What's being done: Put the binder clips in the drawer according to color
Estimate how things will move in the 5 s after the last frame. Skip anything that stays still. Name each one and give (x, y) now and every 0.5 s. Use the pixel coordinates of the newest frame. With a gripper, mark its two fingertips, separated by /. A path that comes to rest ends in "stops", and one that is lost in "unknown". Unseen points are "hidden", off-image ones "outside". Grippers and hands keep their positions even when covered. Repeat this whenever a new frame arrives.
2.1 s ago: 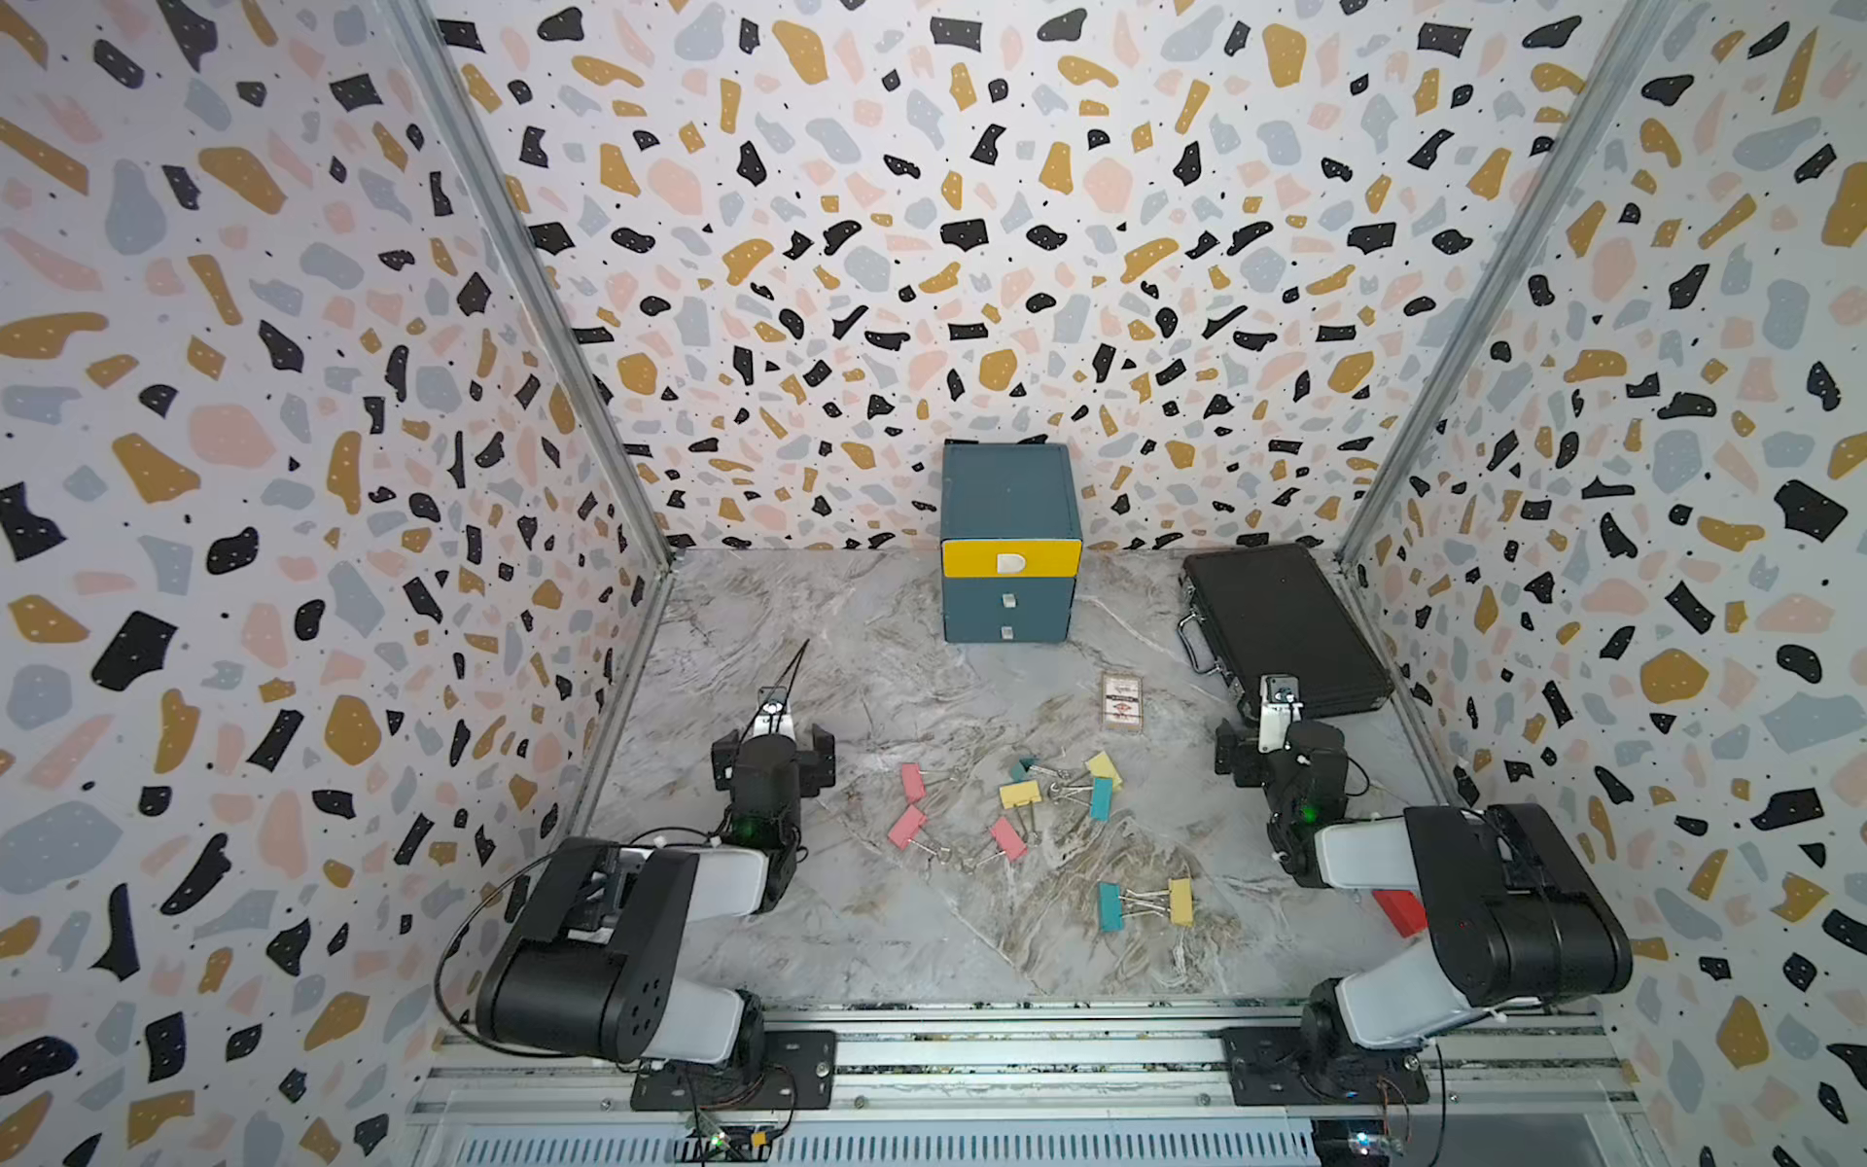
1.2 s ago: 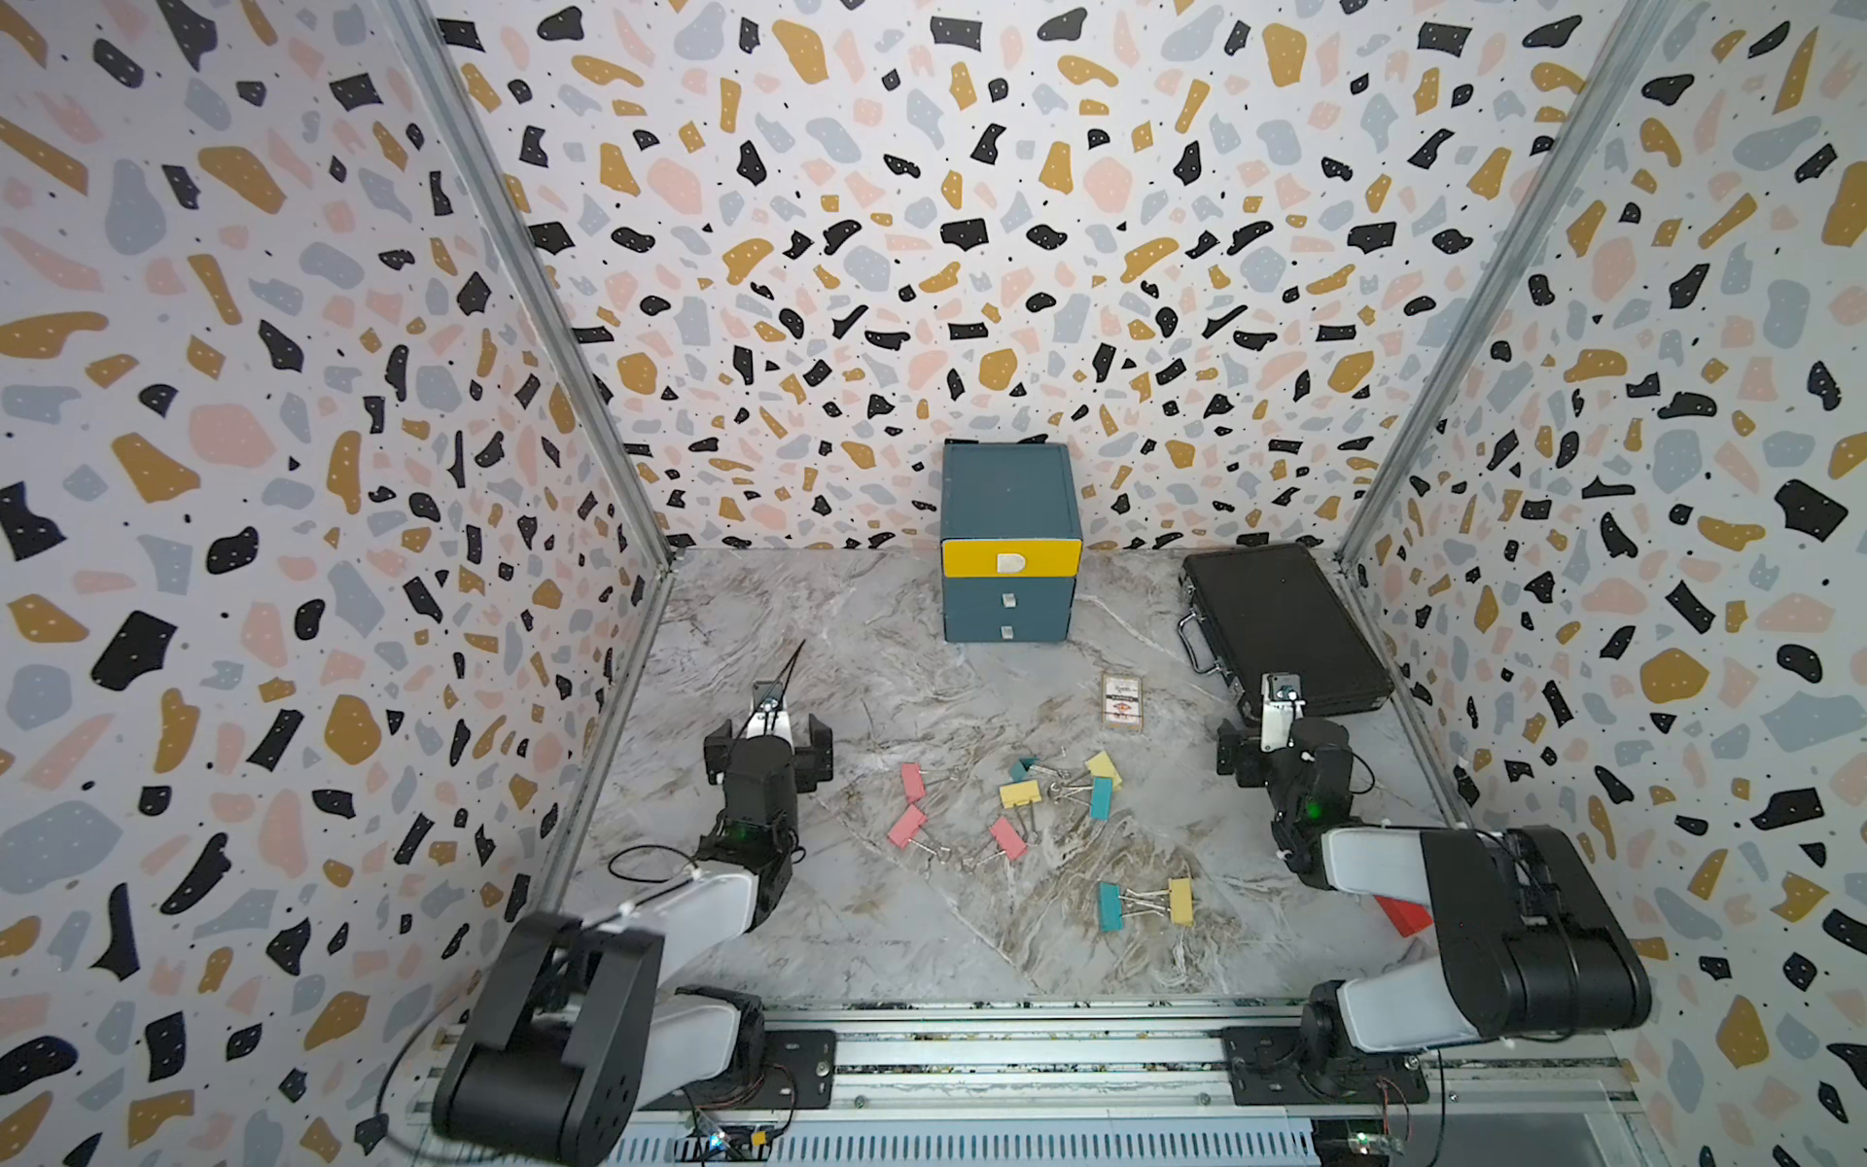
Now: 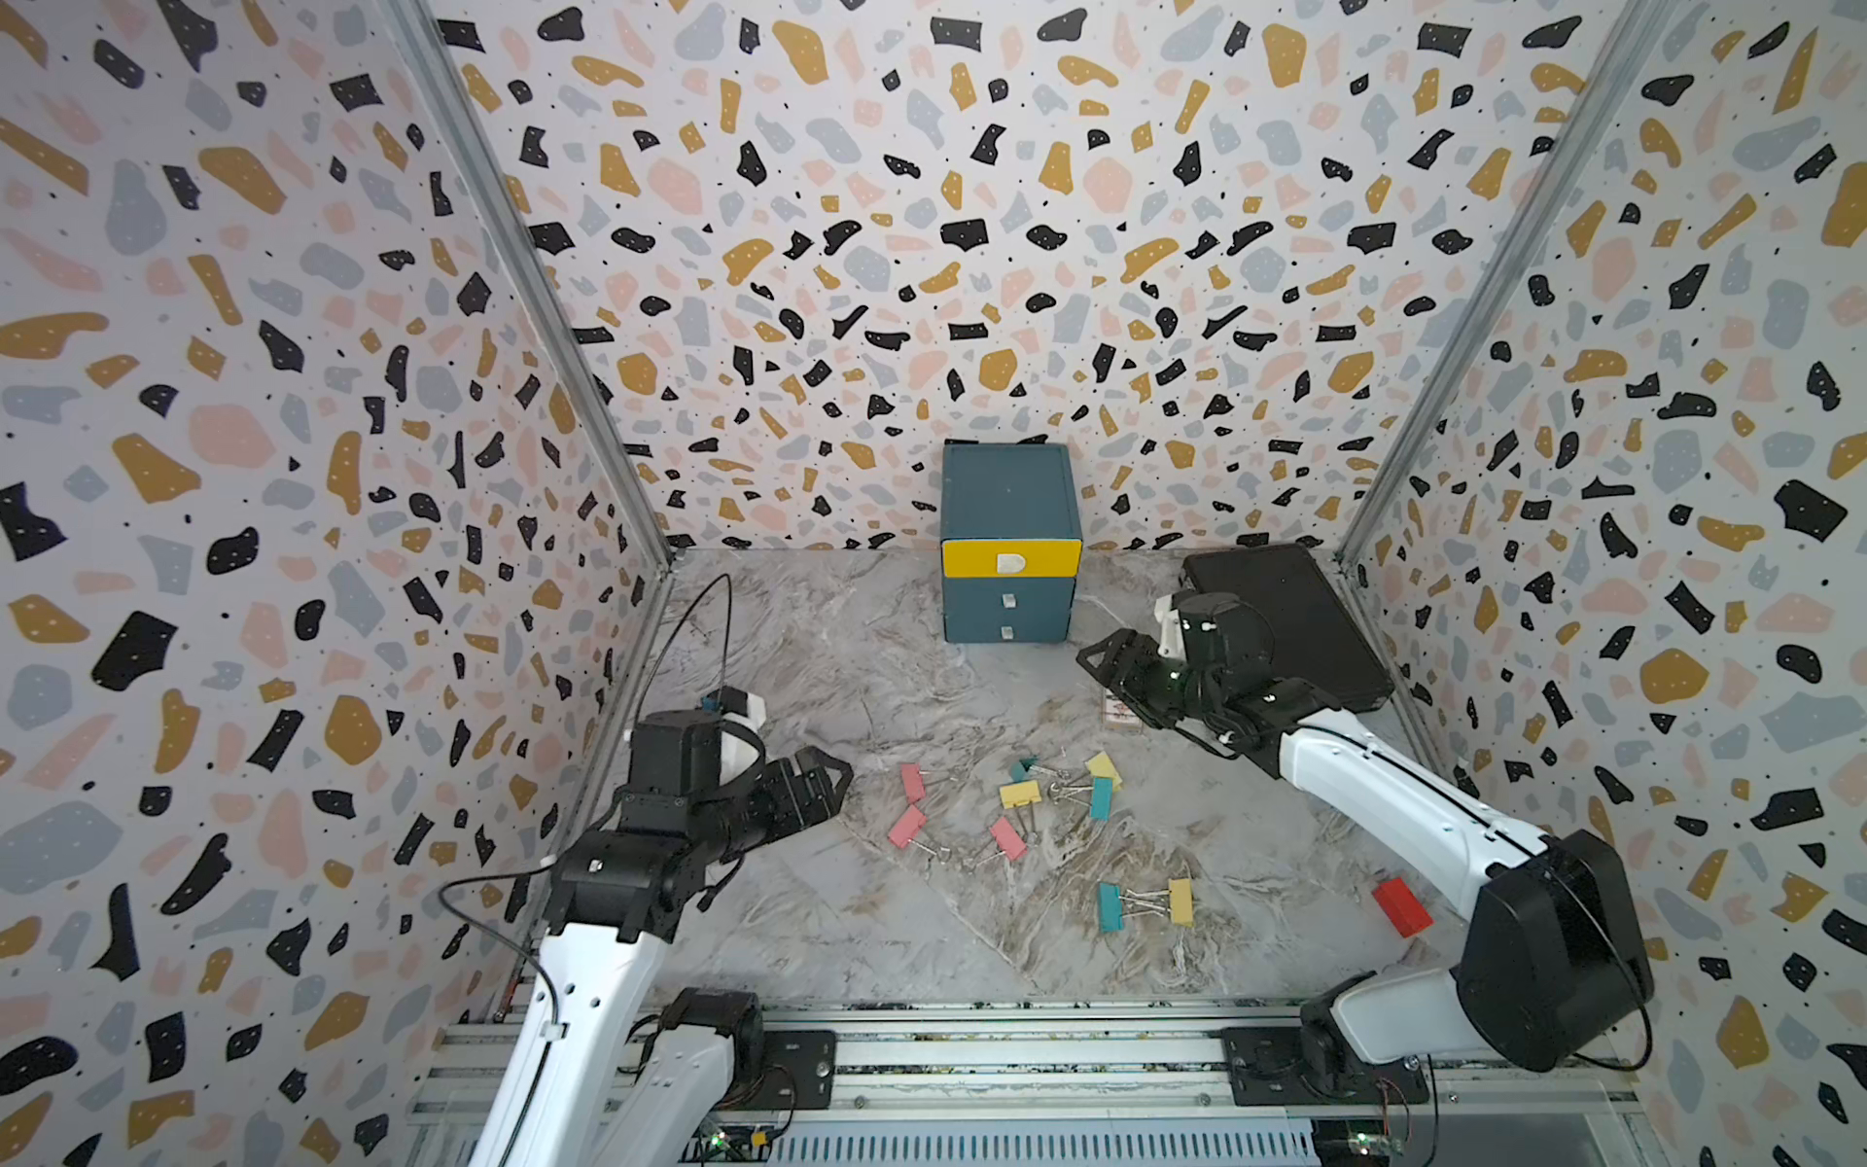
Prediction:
yellow drawer: (1009, 543) (1009, 543) (1009, 543) (1009, 543) (1009, 542) (1009, 543) (1009, 561) (1009, 590) stops
robot's left gripper: (791, 798)/(851, 772) (758, 806)/(826, 786) (757, 809)/(824, 789) (759, 809)/(825, 790) (761, 808)/(825, 790) (761, 808)/(825, 790) (761, 808)/(824, 789) (760, 807)/(823, 789) (761, 808)/(825, 789) (803, 838)/(865, 821) (846, 867)/(906, 831)
robot's right gripper: (1080, 655)/(1111, 683) (1030, 580)/(1046, 616) (1006, 557)/(1012, 593) (1011, 536)/(1012, 570) (1010, 539)/(1010, 569) (1009, 546)/(1009, 565) (1007, 577)/(1007, 596) (1011, 625)/(1012, 645) (1012, 632)/(1019, 673) (1065, 664)/(1113, 685) (1095, 782)/(1141, 763)

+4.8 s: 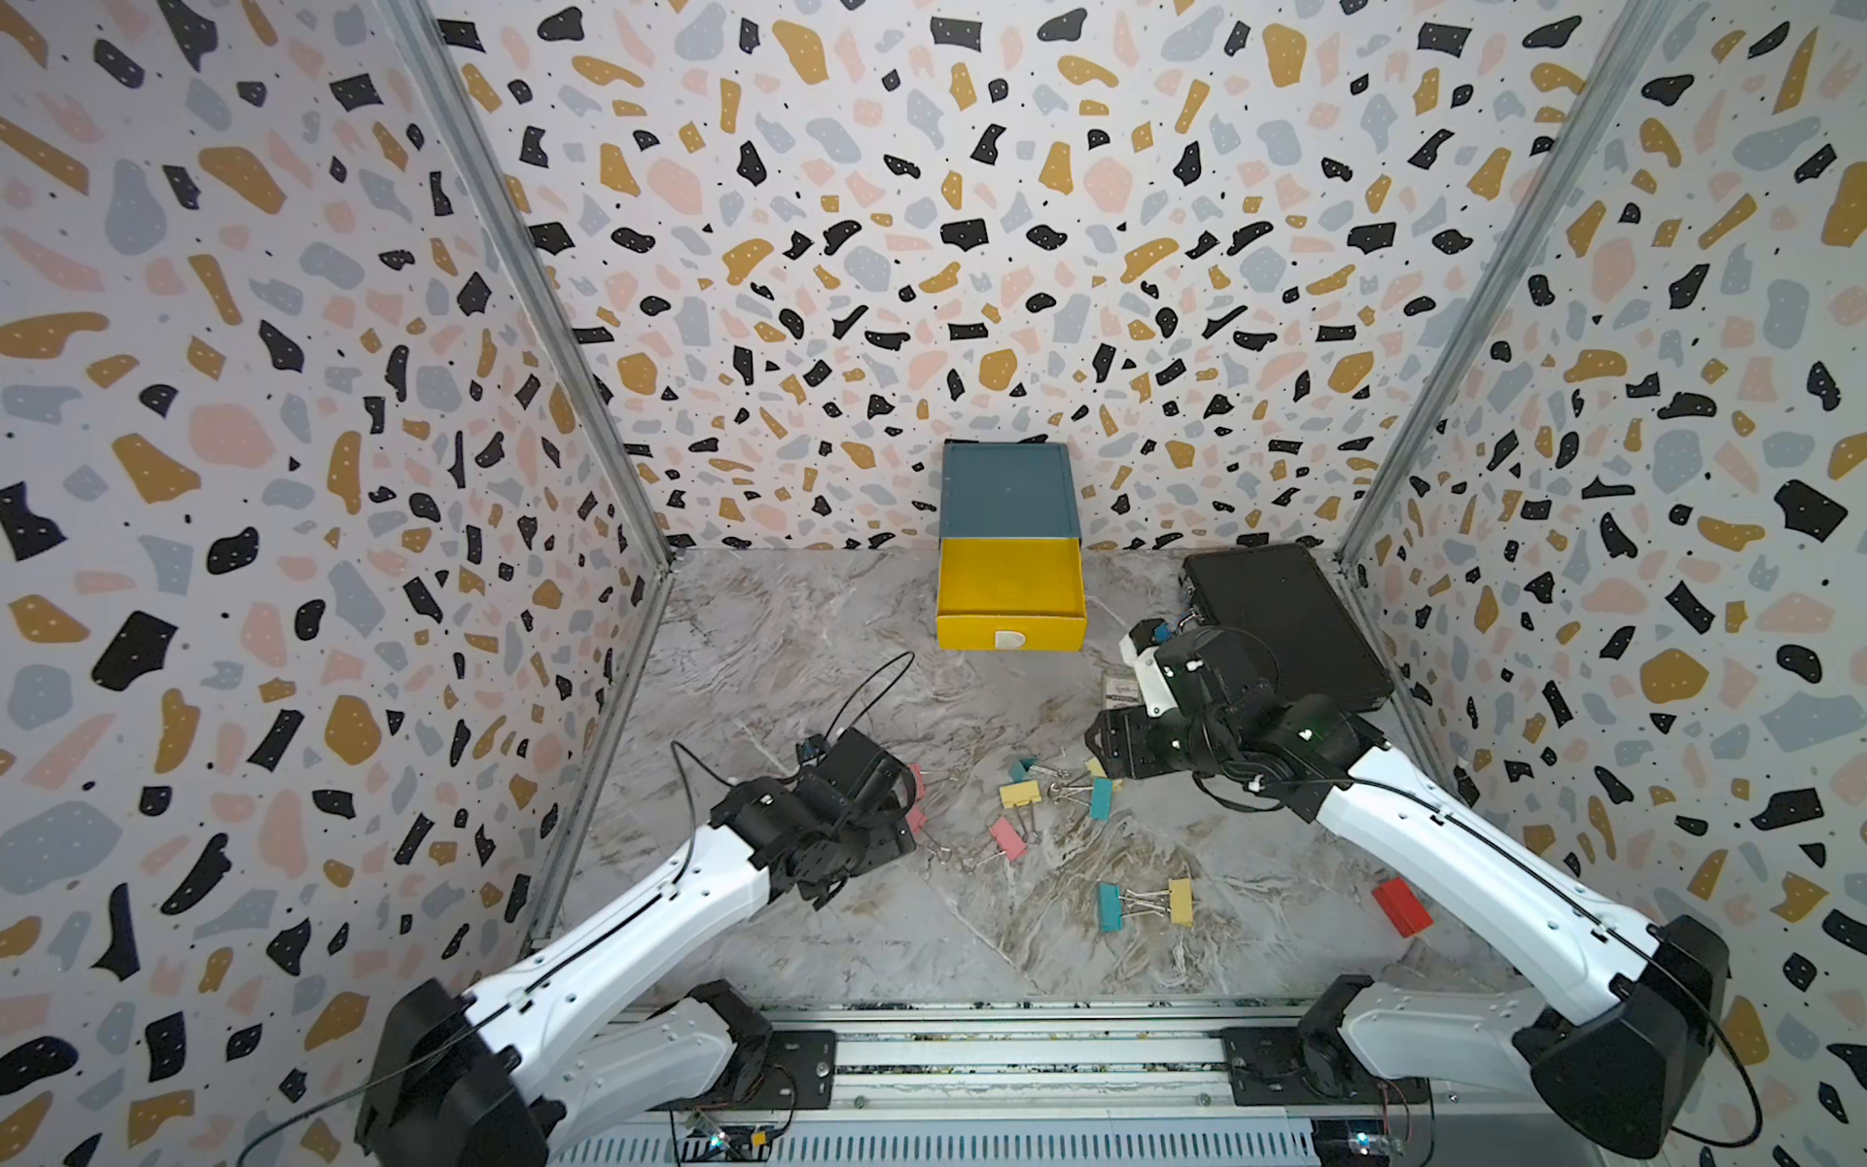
pink binder clip: (907, 829) hidden hidden hidden hidden (1024, 598) stops
robot's left gripper: (833, 862)/(897, 832) (864, 858)/(920, 818) (887, 850)/(933, 810) (891, 843)/(919, 818) (915, 671)/(948, 647) (995, 561)/(1032, 535) (917, 586)/(969, 548) (877, 834)/(895, 774) (916, 827)/(916, 763) (921, 787)/(920, 764) (906, 765)/(905, 751)
robot's right gripper: (1086, 738)/(1139, 730) (1102, 804)/(1142, 779) (1106, 816)/(1143, 790) (1107, 827)/(1141, 803) (1131, 796)/(1164, 776) (1141, 782)/(1176, 764) (1142, 780)/(1177, 763) (1139, 783)/(1174, 766) stops

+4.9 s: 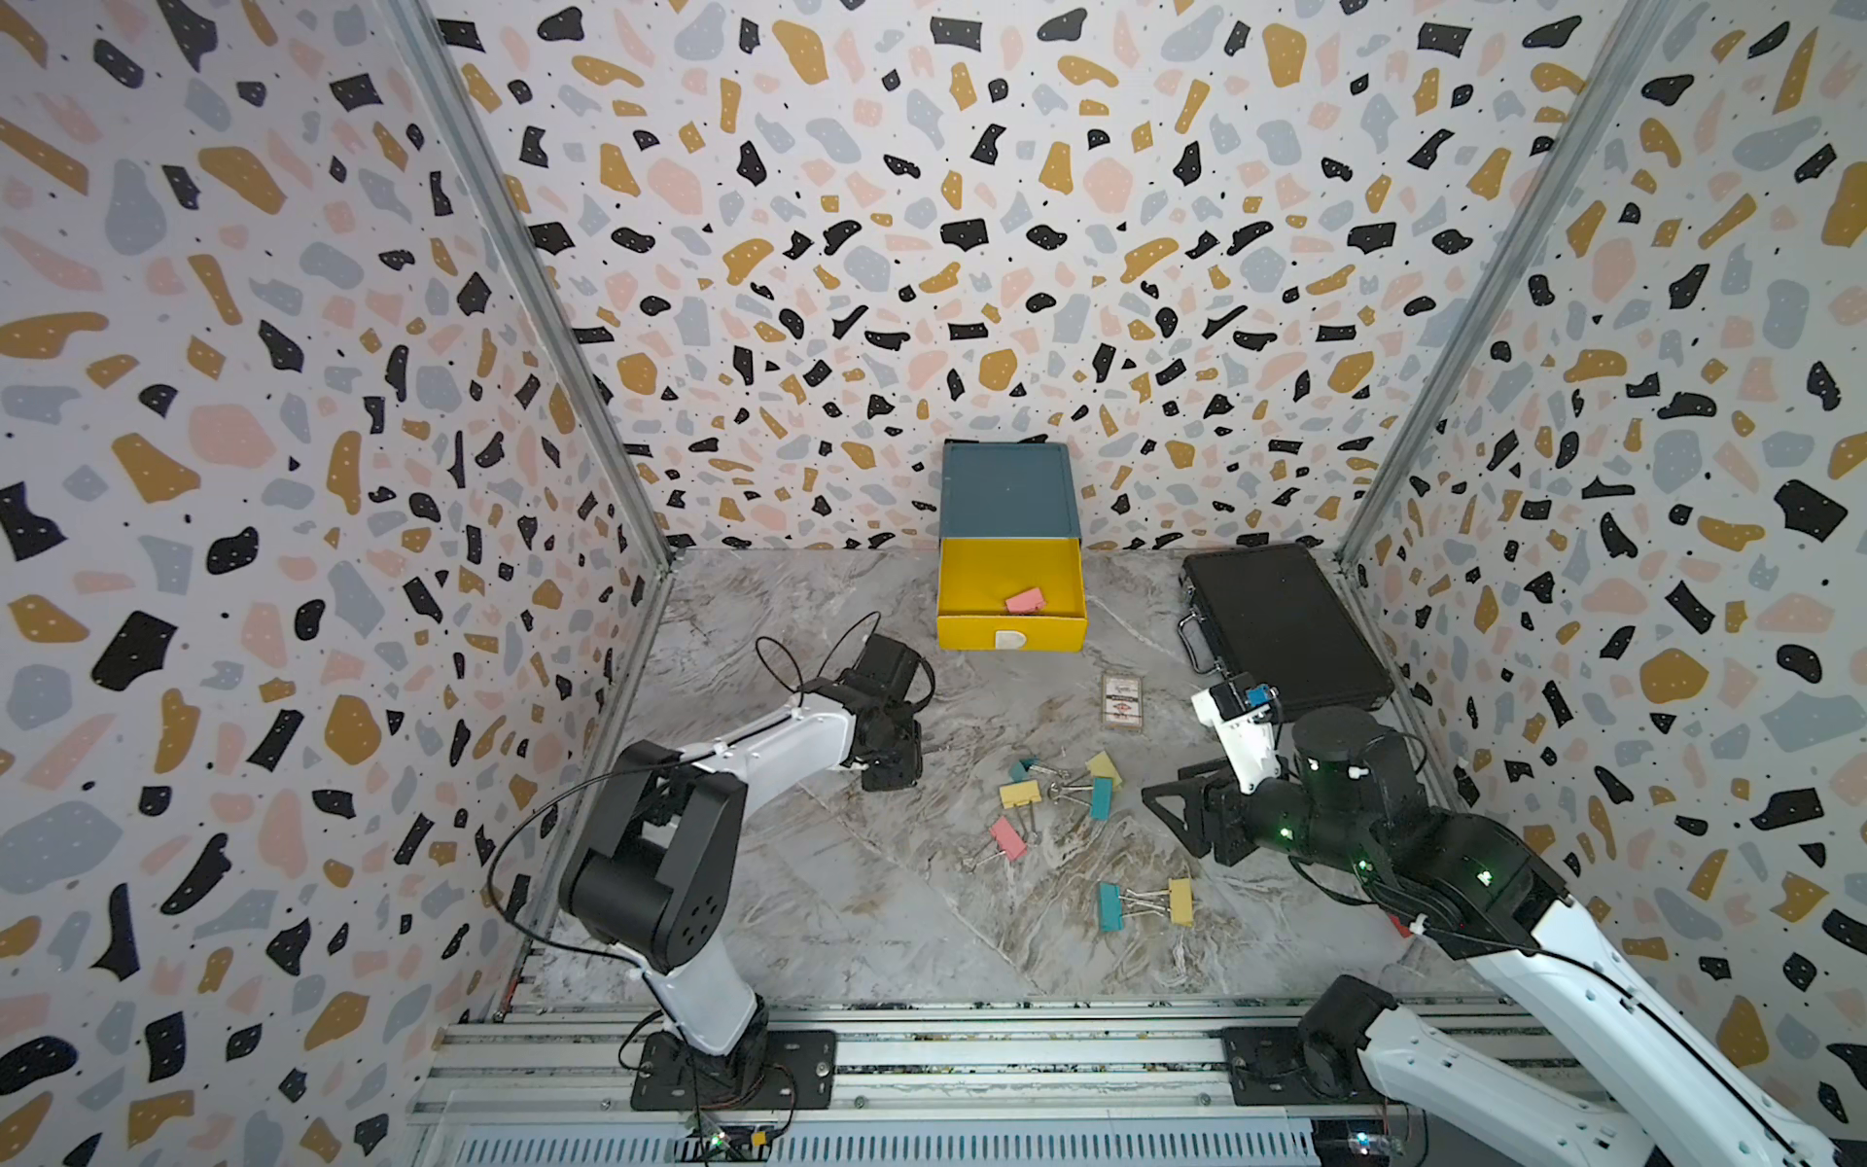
robot's left gripper: (911, 768)/(911, 754) (909, 680)/(912, 666) (993, 541)/(998, 529) (1007, 568)/(1032, 526) (942, 646)/(997, 642) (965, 809)/(1008, 858) (985, 813)/(1022, 867) (1002, 821)/(1023, 850) (1011, 733)/(1041, 760) (1014, 535)/(1049, 551) (978, 544)/(1036, 561)
robot's right gripper: (1142, 796)/(1177, 778) (1144, 796)/(1179, 778) (1165, 749)/(1203, 735) (1169, 719)/(1208, 707) (1158, 767)/(1195, 752) (1157, 814)/(1191, 796) stops

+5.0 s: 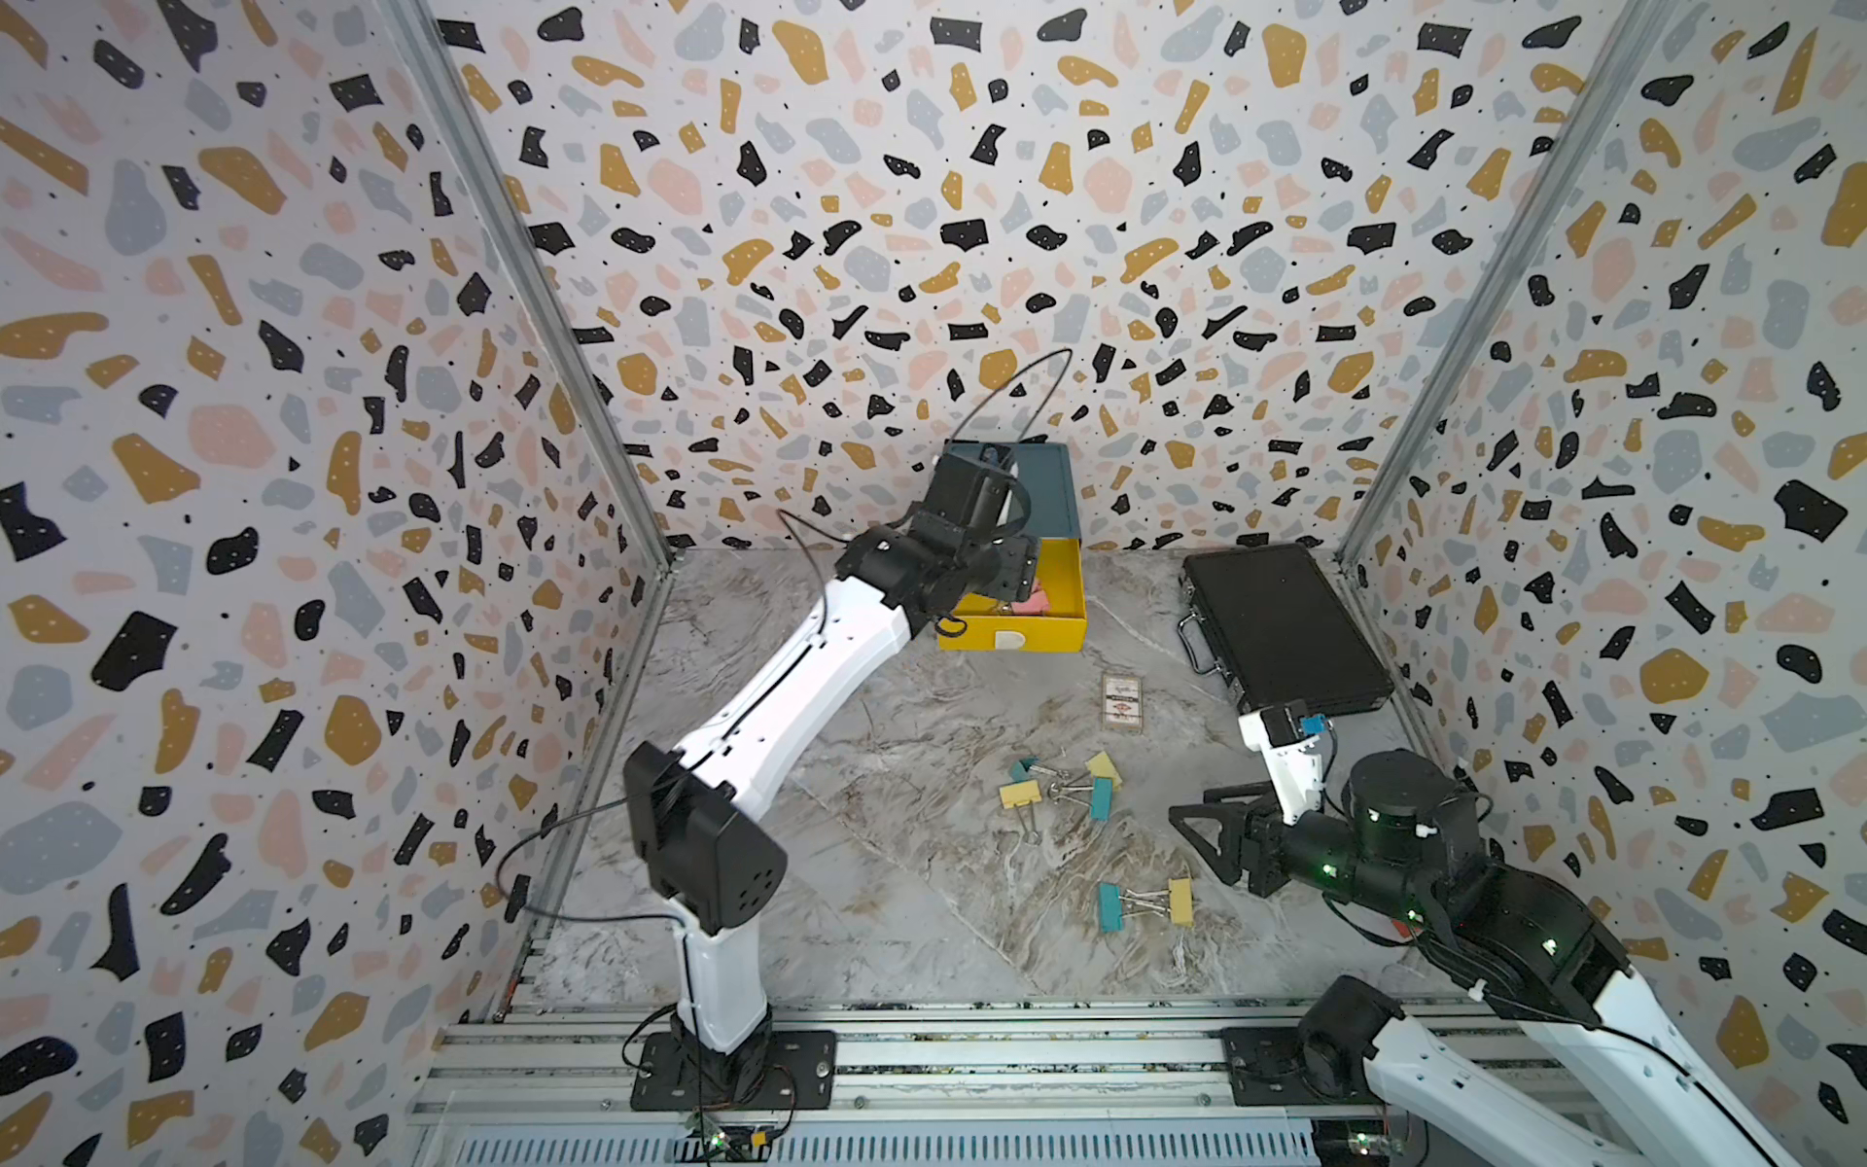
yellow drawer: (1009, 592) (1009, 592) (1009, 592) (1009, 592) (1009, 592) (1009, 592) (1009, 592) (1009, 592) (1009, 592) (1015, 575) (1014, 549)
robot's left gripper: (972, 543)/(1030, 556) (942, 698)/(959, 678) (986, 636)/(988, 625) (1009, 589)/(1012, 582) (1021, 601)/(1022, 599) (1022, 606)/(1022, 606) (1005, 576)/(1006, 576) (1000, 575)/(1000, 574) (983, 633)/(993, 622) (999, 628)/(1004, 621) (989, 578)/(998, 561)

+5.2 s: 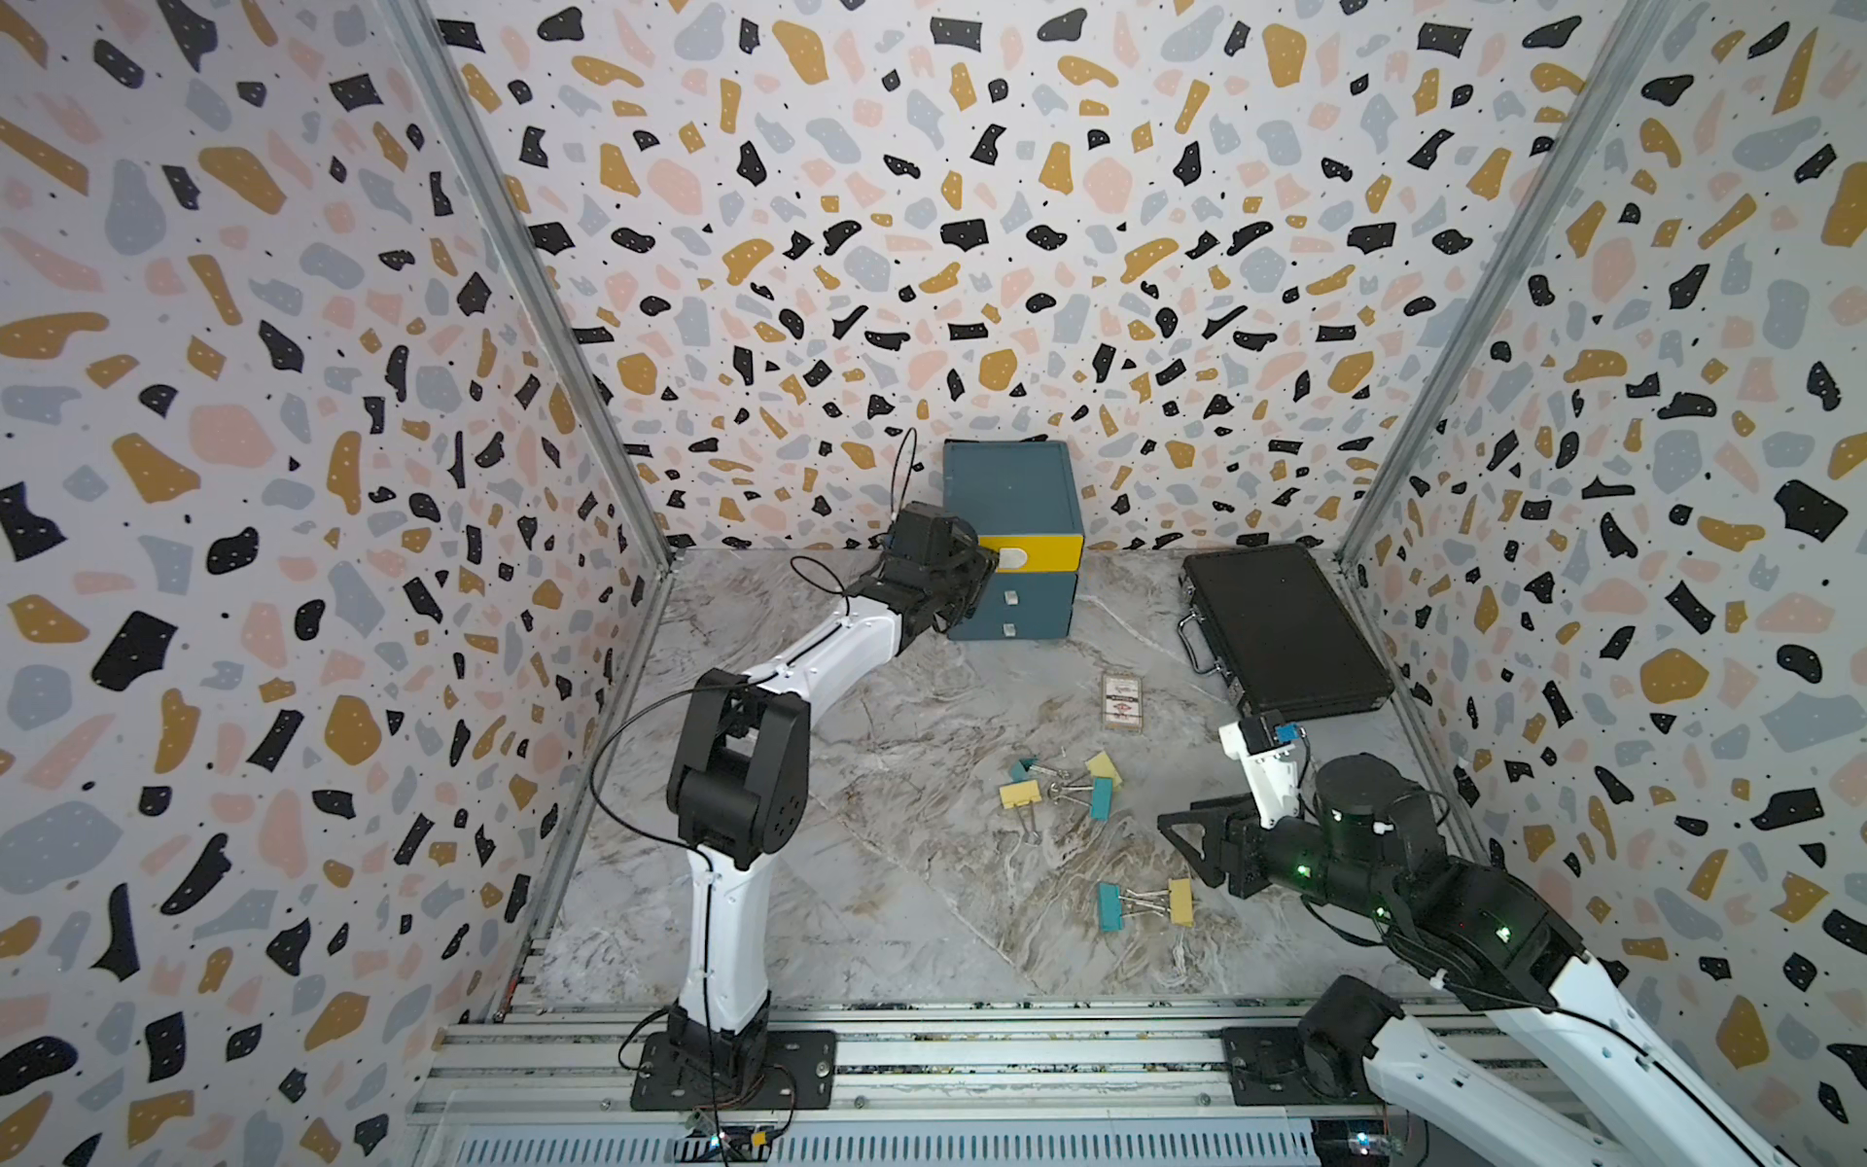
teal drawer: (1012, 583) (1012, 583) (1012, 583) (1012, 583) (1012, 592) (1018, 613) (1018, 624) stops
robot's left gripper: (985, 579)/(999, 551) (994, 605)/(1002, 584) (1012, 609)/(1018, 590) (1016, 589)/(1016, 588) (1017, 611)/(1017, 610) (1025, 651)/(1025, 651) (1022, 670)/(1022, 670) (1015, 689)/(1023, 666) (998, 705)/(1016, 667) (918, 770)/(959, 730) (862, 801)/(918, 801)
robot's right gripper: (1156, 823)/(1188, 811) (1156, 823)/(1187, 812) (1151, 823)/(1183, 812) (1151, 824)/(1184, 813) (1152, 818)/(1187, 809) (1150, 802)/(1190, 797) (1152, 810)/(1196, 808) (1154, 835)/(1193, 834) (1134, 890)/(1173, 887) (1099, 920)/(1146, 924) (1091, 925)/(1133, 930)

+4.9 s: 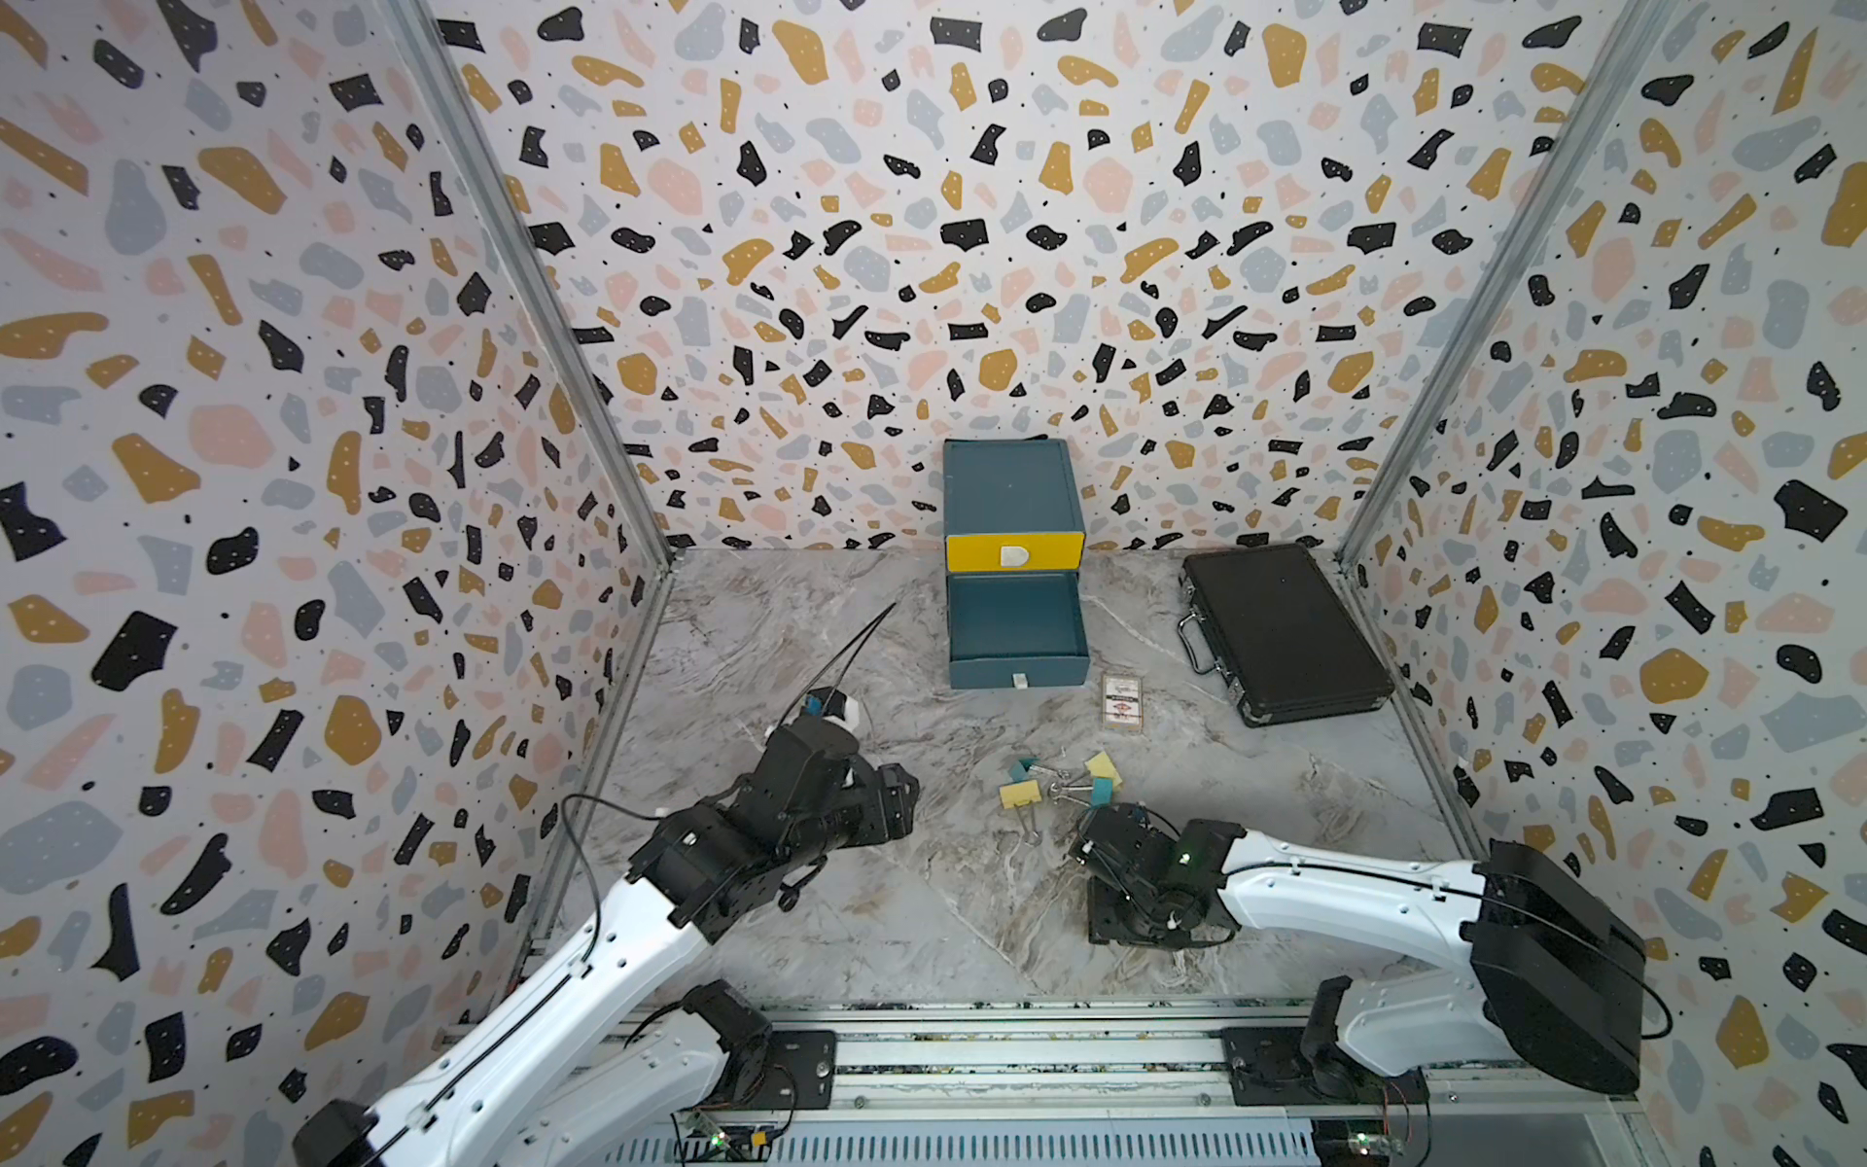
teal binder clip: (1100, 796) (1100, 796) hidden (1100, 796) (1100, 796) (1100, 796) hidden hidden (1094, 773) (1050, 668) (1035, 645)
robot's left gripper: (859, 795)/(916, 786) (874, 840)/(917, 853) (869, 856)/(913, 866) (842, 834)/(883, 821) (851, 828)/(889, 811) (859, 835)/(896, 822) (862, 854)/(899, 845) (862, 854)/(899, 845) (865, 848)/(901, 839) (848, 823)/(880, 803) (847, 814)/(879, 791)
robot's right gripper: (1092, 925)/(1136, 930) (1092, 919)/(1115, 922) (1083, 871)/(1103, 872) (1018, 668)/(1036, 667) (1001, 648)/(1041, 643) (1086, 708)/(1132, 707) (1083, 827)/(1129, 826) (1082, 809)/(1117, 807) (1095, 807)/(1114, 806) (1057, 676)/(1075, 676) (1007, 621)/(1046, 622)

